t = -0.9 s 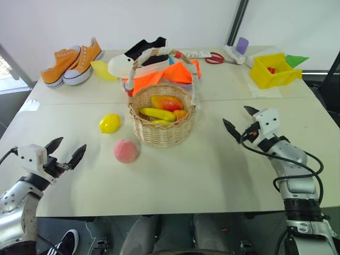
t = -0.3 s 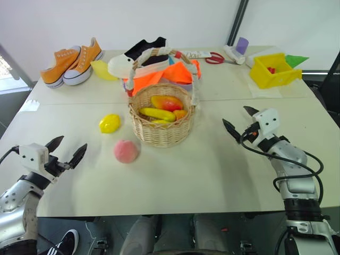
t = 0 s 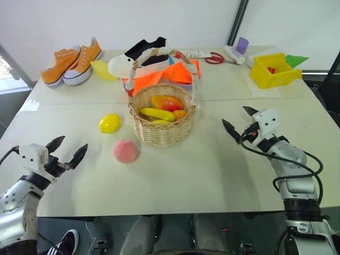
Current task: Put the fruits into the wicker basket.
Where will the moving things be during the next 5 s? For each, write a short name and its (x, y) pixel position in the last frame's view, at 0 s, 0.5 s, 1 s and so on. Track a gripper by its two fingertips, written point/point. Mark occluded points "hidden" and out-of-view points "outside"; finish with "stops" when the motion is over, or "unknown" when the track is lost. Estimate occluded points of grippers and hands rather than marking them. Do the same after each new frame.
pink peach: (126, 151) (126, 151) (126, 151) (129, 150) (127, 141) (157, 93) (150, 115) stops
yellow lemon: (110, 123) (110, 123) (110, 123) (114, 122) (114, 122) hidden (114, 122) (114, 122) (114, 122) (114, 121) (147, 96)
left gripper: (65, 136)/(88, 143) (81, 139)/(100, 148) (112, 135)/(129, 149) (124, 137)/(139, 150) (120, 129)/(138, 141) (147, 80)/(169, 90) (136, 86)/(156, 102) (101, 105)/(120, 114) (104, 119)/(120, 126) (107, 116)/(122, 122) (138, 91)/(157, 100)
right gripper: (222, 118)/(242, 107) (217, 133)/(233, 116) (210, 163)/(217, 136) (207, 161)/(215, 134) (207, 156)/(216, 130) (209, 131)/(225, 109) (208, 134)/(223, 112) (198, 157)/(206, 129) (193, 160)/(200, 132) (195, 156)/(203, 128) (200, 130)/(214, 107)

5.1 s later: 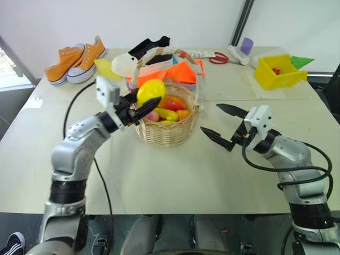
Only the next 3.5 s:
pink peach: (149, 115) (146, 114) (143, 115) (143, 115) (147, 116) (224, 107) (252, 105) (251, 105)
yellow lemon: (151, 93) (160, 107) (156, 107) (156, 107) (160, 105) (235, 96) (263, 97) (262, 97)
wicker basket: (165, 107) (163, 107) (158, 108) (158, 108) (163, 107) (250, 101) (276, 100) (276, 101)
left gripper: (142, 87)/(161, 97) (146, 87)/(165, 100) (93, 124)/(110, 139) (74, 136)/(92, 150) (83, 131)/(101, 145) (120, 124)/(133, 141) (133, 123)/(144, 141) (125, 120)/(139, 136)
right gripper: (200, 126)/(216, 105) (200, 121)/(217, 101) (192, 105)/(216, 94) (176, 97)/(199, 85) (189, 91)/(200, 90) (279, 89)/(291, 88) (303, 102)/(318, 101) (294, 109)/(325, 111)

